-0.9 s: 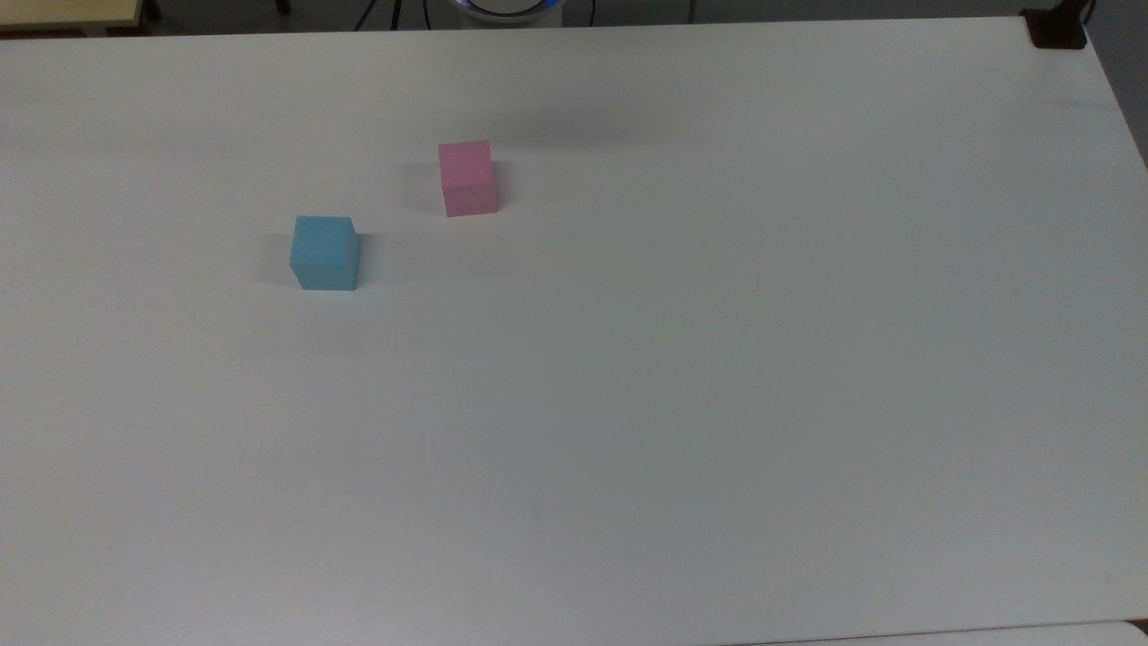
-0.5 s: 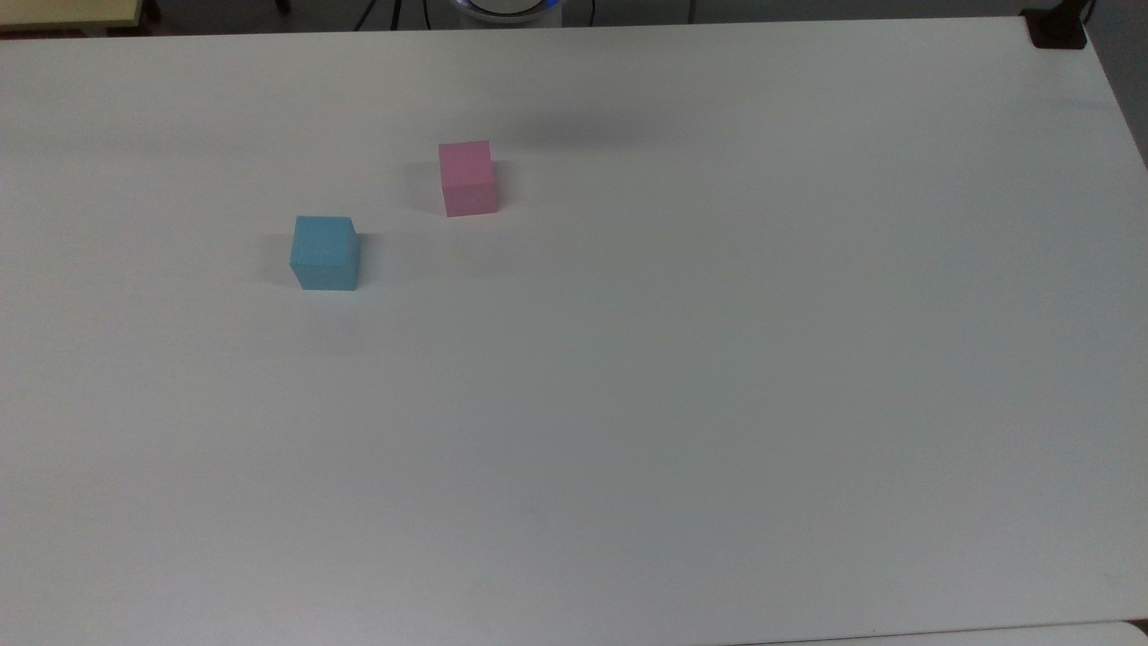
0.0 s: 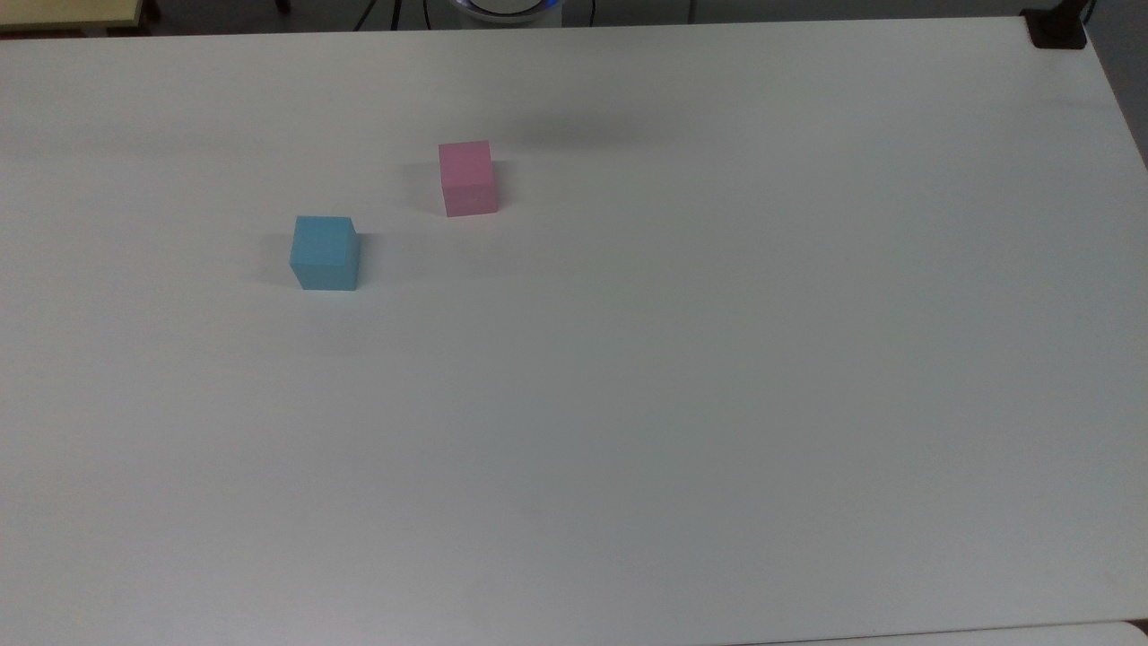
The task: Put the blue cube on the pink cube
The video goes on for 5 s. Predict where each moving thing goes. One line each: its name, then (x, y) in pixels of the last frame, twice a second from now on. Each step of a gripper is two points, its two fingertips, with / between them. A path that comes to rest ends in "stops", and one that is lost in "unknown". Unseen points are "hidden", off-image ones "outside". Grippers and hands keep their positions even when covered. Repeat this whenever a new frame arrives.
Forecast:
blue cube: (325, 253) (325, 253) (325, 253) (325, 253) (325, 253) (325, 253) (325, 253) (325, 253) (329, 251) (352, 178) (409, 104)
gripper: outside outside outside outside outside (244, 98)/(335, 102) (254, 201)/(337, 207) (268, 246)/(346, 258) (297, 260)/(361, 270) (315, 195)/(364, 201) (385, 110)/(436, 110)

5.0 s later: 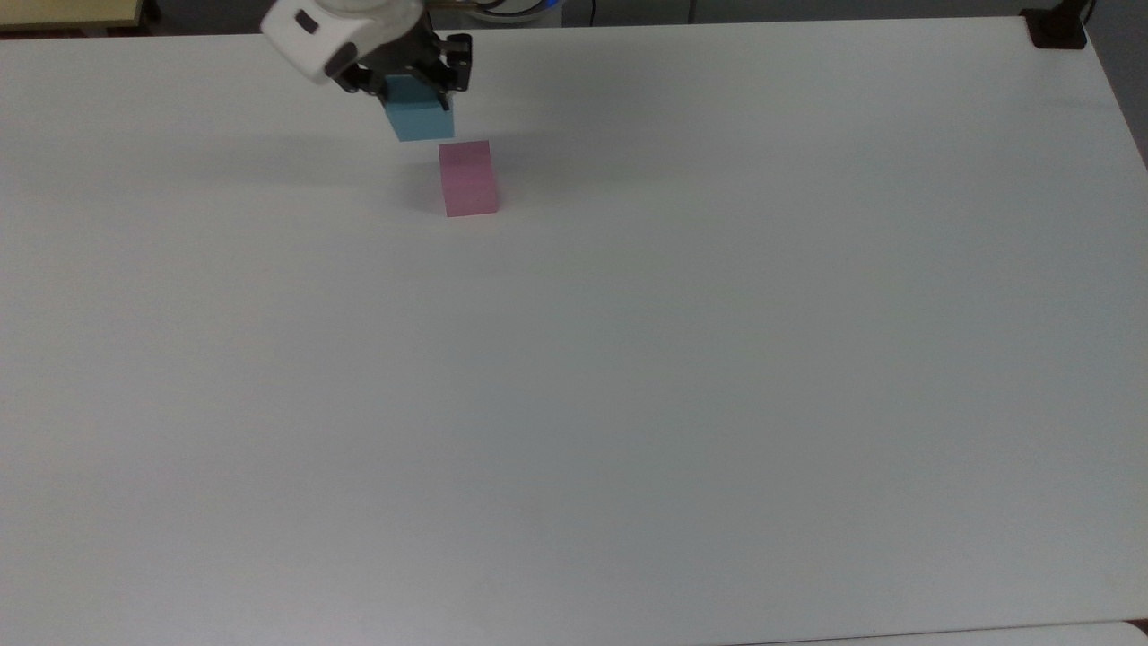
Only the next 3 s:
blue cube: (416, 101) (450, 131) (461, 145) stops
gripper: (392, 111)/(442, 111) (426, 143)/(474, 140) (439, 160)/(484, 159) (414, 158)/(492, 158) (363, 68)/(453, 74) outside outside

